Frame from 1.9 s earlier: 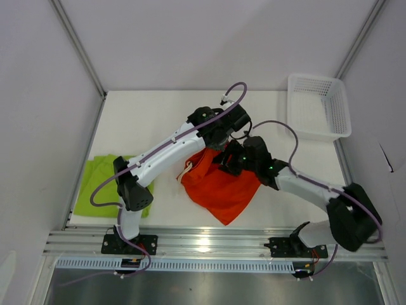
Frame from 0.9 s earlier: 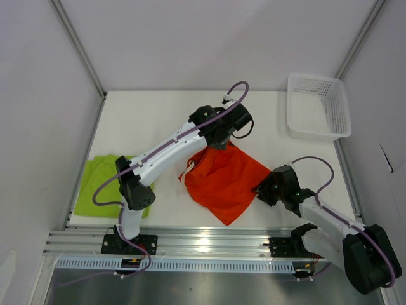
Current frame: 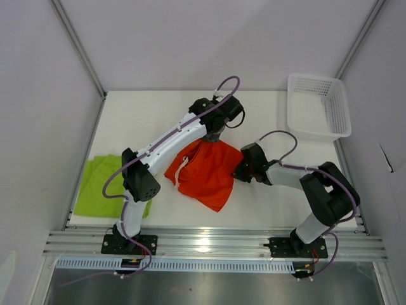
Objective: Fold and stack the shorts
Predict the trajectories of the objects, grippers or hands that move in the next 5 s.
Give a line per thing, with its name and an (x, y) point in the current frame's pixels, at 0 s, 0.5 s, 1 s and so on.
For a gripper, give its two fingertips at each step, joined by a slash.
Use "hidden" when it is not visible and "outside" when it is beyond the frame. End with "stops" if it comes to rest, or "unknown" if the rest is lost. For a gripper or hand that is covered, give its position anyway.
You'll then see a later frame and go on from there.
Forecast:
orange-red shorts: (206, 172) (207, 171) (212, 172) (218, 175) (226, 184) (228, 185) (228, 183) stops
robot's left gripper: (204, 139)/(205, 139) (204, 139)/(205, 139) (206, 141)/(207, 142) (213, 142)/(214, 142) (230, 166)/(236, 168) (242, 170)/(262, 174) (219, 167)/(239, 173) (224, 176)/(245, 186) (228, 183)/(246, 196) (233, 198)/(244, 209) (235, 213)/(237, 215)
robot's right gripper: (232, 175)/(232, 175) (235, 172)/(235, 172) (242, 168)/(246, 171) (243, 167)/(247, 170) (249, 170)/(252, 172) (252, 171)/(256, 174) (262, 161)/(272, 172) (254, 164)/(261, 171) (251, 167)/(251, 167) (251, 168)/(251, 168) (252, 170)/(252, 170)

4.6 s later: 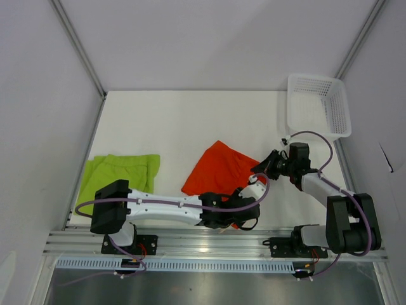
orange-red shorts: (225, 182) (225, 182) (225, 182) (226, 185) (232, 187) (233, 187) (234, 186) (235, 186) (233, 186) (232, 185) (229, 184)
robot's left gripper: (237, 205)/(245, 213) (232, 215)/(232, 215) (227, 215)/(227, 215) (231, 219)/(231, 219) (236, 219)/(236, 219) (232, 221)/(232, 221) (229, 221)/(229, 221) stops
robot's right gripper: (251, 170)/(251, 170) (252, 170)/(252, 170) (252, 172)/(252, 172) (253, 177)/(253, 177) (260, 189)/(260, 189) (255, 182)/(264, 190) (257, 184)/(267, 193) (251, 194)/(259, 207) (251, 193)/(256, 203) (252, 191)/(257, 200) (250, 190)/(253, 196)

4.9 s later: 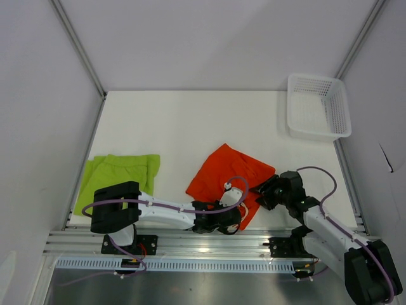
orange-red shorts: (231, 185) (223, 180) (219, 172) (220, 163) (216, 161) (214, 159) (214, 158) (213, 156) (214, 164) (217, 170) (217, 170)
robot's left gripper: (227, 221)/(227, 221) (226, 221)/(226, 221) (223, 214)/(223, 214) (211, 187)/(211, 187) (194, 177)/(194, 177) (200, 167)/(200, 167) (207, 169)/(207, 169) (213, 181)/(213, 181) (236, 188)/(236, 188) (195, 152)/(212, 152) (175, 172)/(194, 170)
robot's right gripper: (250, 190)/(254, 198) (248, 186)/(248, 186) (237, 165)/(237, 165) (236, 150)/(236, 150) (232, 134)/(245, 136) (229, 160)/(229, 160) (228, 161)/(228, 161) (228, 151)/(228, 151) (218, 149)/(220, 149) (232, 139)/(249, 143) (240, 169)/(256, 176)

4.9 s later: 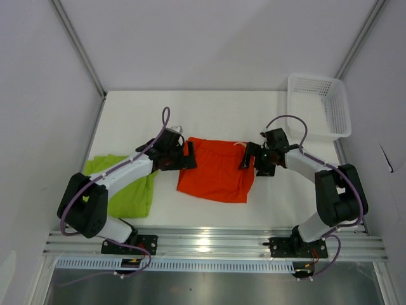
orange-red shorts: (217, 170) (217, 170) (215, 170) (210, 169) (187, 170) (152, 173) (121, 178) (117, 186) (117, 187) stops
robot's left gripper: (176, 167)/(196, 166) (177, 167)/(195, 165) (183, 166)/(194, 165) (186, 165)/(187, 165) (180, 162)/(180, 162) (144, 157)/(144, 157) (95, 168)/(95, 168) (89, 180)/(89, 180) (80, 189)/(95, 173) (68, 172)/(84, 152) (101, 162)/(109, 150)
robot's right gripper: (239, 168)/(256, 174) (236, 166)/(250, 172) (235, 167)/(245, 170) (235, 171)/(236, 171) (226, 171)/(226, 171) (181, 159)/(181, 159) (138, 173)/(138, 173) (137, 180)/(137, 180) (134, 184)/(147, 184) (138, 170)/(151, 169) (125, 165)/(127, 165)

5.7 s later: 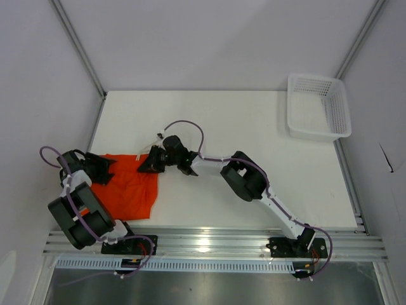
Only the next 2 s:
robot's left gripper: (113, 174)/(116, 161) (107, 164)/(112, 147) (127, 137)/(140, 123) (150, 153)/(169, 148) (151, 172)/(170, 171)
robot's right gripper: (139, 170)/(140, 171) (134, 166)/(142, 169) (164, 123)/(181, 125) (242, 142)/(264, 141) (261, 173)/(283, 172)

